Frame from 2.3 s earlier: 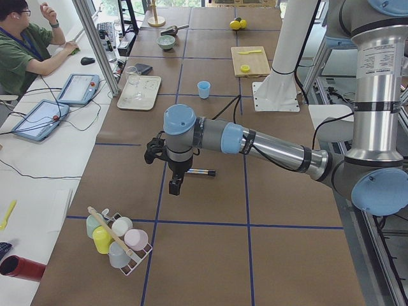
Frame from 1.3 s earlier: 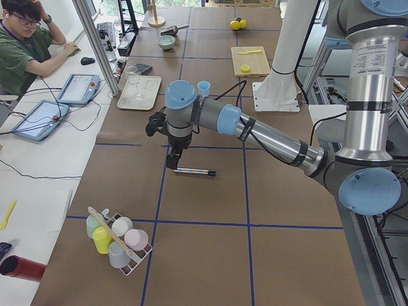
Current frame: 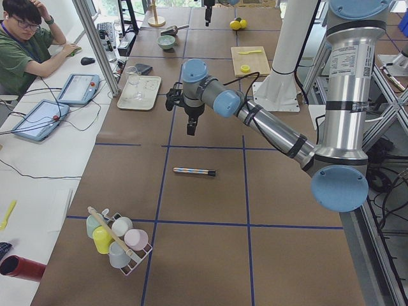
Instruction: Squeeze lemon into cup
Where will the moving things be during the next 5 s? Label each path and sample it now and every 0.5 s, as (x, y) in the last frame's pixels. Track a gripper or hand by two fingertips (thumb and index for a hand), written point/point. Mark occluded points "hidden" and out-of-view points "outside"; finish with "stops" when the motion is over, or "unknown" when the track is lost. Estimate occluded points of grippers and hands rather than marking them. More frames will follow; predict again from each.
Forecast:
hand on the left: (34, 5)/(31, 1) (39, 12)/(37, 7) (44, 19)/(42, 13) (55, 33)/(56, 29) (66, 49)/(72, 47) (64, 51)/(69, 50) (62, 52)/(68, 51) (62, 52)/(68, 51) (62, 52)/(68, 51) (55, 53)/(57, 55) (53, 42)/(59, 44)
robot's right gripper: (208, 28)/(209, 24) (222, 50)/(224, 45) (234, 61)/(234, 56) (238, 69)/(238, 62) (241, 71)/(241, 64) (243, 72)/(242, 65) (243, 73)/(243, 65) (244, 73)/(243, 66) (243, 73)/(243, 67) (244, 71)/(243, 66) (242, 65)/(242, 61)

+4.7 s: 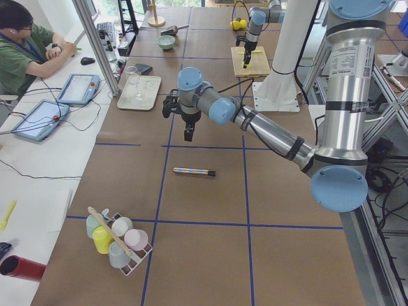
yellow lemon half: (246, 66) (241, 64) (233, 64) (225, 64) (211, 75) (207, 79) (205, 80) (204, 81) hidden hidden hidden
hand on the left: (50, 54)/(49, 58) (50, 39)/(56, 41) (43, 30)/(48, 30) (36, 21)/(40, 18) (44, 45)/(48, 47) outside outside outside outside outside outside
robot's left gripper: (190, 140)/(194, 123) (190, 141)/(193, 124) (190, 141)/(193, 124) (190, 141)/(193, 124) (190, 141)/(193, 123) (190, 141)/(194, 123) (190, 141)/(193, 123) (190, 141)/(193, 123) (190, 141)/(194, 123) (189, 141)/(193, 124) (195, 147)/(199, 131)
robot's right gripper: (244, 69)/(244, 64) (240, 63)/(240, 59) (232, 62)/(233, 60) (222, 65)/(223, 63) (207, 77)/(209, 75) (199, 81)/(202, 77) (199, 82)/(201, 79) (198, 82)/(201, 78) (198, 82)/(202, 77) (198, 79)/(203, 71) (203, 62)/(205, 54)

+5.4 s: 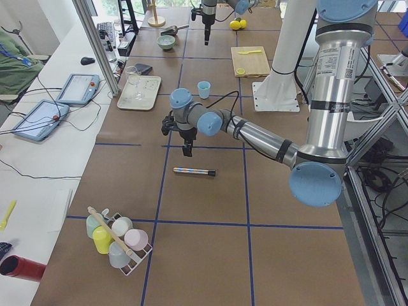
metal muddler with black tip: (194, 171) (194, 171) (194, 171) (194, 171) (194, 171) (193, 170) (188, 157) (176, 125) (177, 102) (180, 81) (183, 61)
robot's left gripper: (190, 156)/(194, 140) (178, 162)/(182, 147) (175, 172)/(179, 158) (177, 177)/(181, 162) (179, 177)/(183, 164) (181, 174)/(183, 169) (176, 159)/(177, 155) (162, 121)/(164, 117) (171, 86)/(173, 84) (171, 66)/(174, 63) (175, 51)/(177, 48)
robot's right gripper: (206, 46)/(207, 38) (205, 27)/(204, 20) (203, 15)/(201, 9) (202, 14)/(201, 8) (202, 14)/(201, 8) (202, 14)/(201, 8) (201, 12)/(201, 7) (203, 13)/(202, 7) (203, 12)/(203, 6) (202, 7)/(201, 1) (201, 5)/outside

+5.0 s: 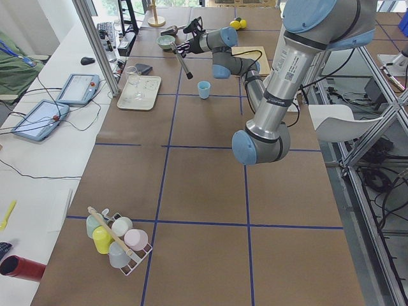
metal muddler with black tip: (182, 61) (187, 64) (191, 66) (195, 69) (196, 73) (198, 76) (199, 79) (199, 71) (199, 63) (194, 64) (194, 68)
robot's left gripper: (174, 52)/(177, 49) (183, 45)/(186, 41) (187, 56)/(189, 53) (189, 62)/(192, 59) (191, 64)/(194, 61) (191, 70)/(194, 67) (194, 74)/(196, 71) (195, 69)/(197, 66) (194, 57)/(197, 54) (187, 50)/(191, 47) (185, 59)/(189, 57)

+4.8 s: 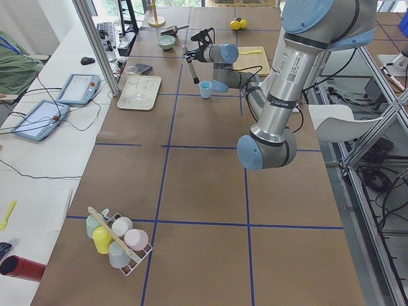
metal muddler with black tip: (191, 65) (199, 74) (201, 93) (202, 115) (203, 135) (202, 145) (200, 154) (200, 156) (199, 158) stops
robot's left gripper: (185, 56)/(188, 53) (188, 68)/(191, 64) (190, 88)/(191, 84) (190, 118)/(191, 114) (191, 139)/(192, 136) (190, 151)/(191, 148) (188, 156)/(188, 154) (186, 159)/(187, 156) (185, 161)/(187, 154) (177, 153)/(180, 143) (166, 135)/(170, 124)

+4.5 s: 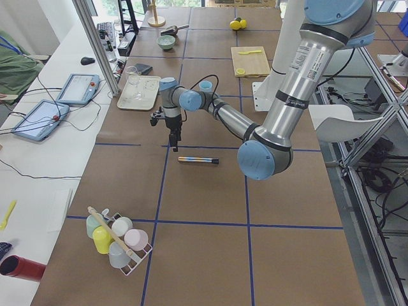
robot's left gripper: (176, 152)/(179, 142) (166, 134)/(169, 122) (152, 138)/(160, 125) (148, 173)/(160, 156) (158, 232)/(170, 211) (167, 236)/(176, 213) (171, 224)/(177, 201) (172, 225)/(178, 202) (172, 226)/(178, 203) stops

